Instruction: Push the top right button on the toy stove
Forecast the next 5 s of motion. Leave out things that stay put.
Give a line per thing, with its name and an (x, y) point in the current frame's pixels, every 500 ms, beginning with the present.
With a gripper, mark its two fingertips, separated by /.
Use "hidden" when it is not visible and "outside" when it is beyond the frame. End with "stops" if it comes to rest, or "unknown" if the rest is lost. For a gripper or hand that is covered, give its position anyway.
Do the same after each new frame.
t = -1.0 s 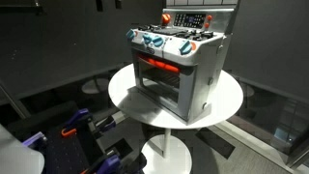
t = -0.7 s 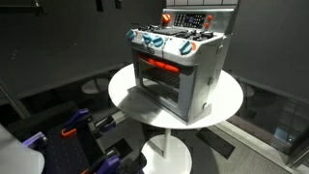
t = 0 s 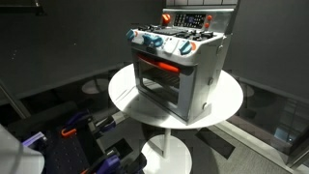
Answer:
black robot gripper: outside outside outside (193, 11)/(211, 8) (197, 12)/(215, 9) (202, 15)/(220, 12) (205, 16)/(223, 14) (207, 18)/(224, 16) (208, 20)/(225, 16) (208, 20)/(225, 15) (204, 19)/(221, 15)

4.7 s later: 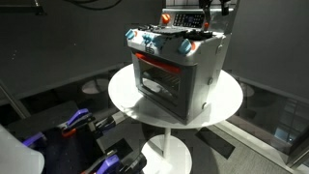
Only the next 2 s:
black robot gripper: (208, 20)/(225, 15) (200, 18)/(217, 14) (188, 15)/(205, 13) (168, 13)/(185, 10) (153, 14)/(169, 12)

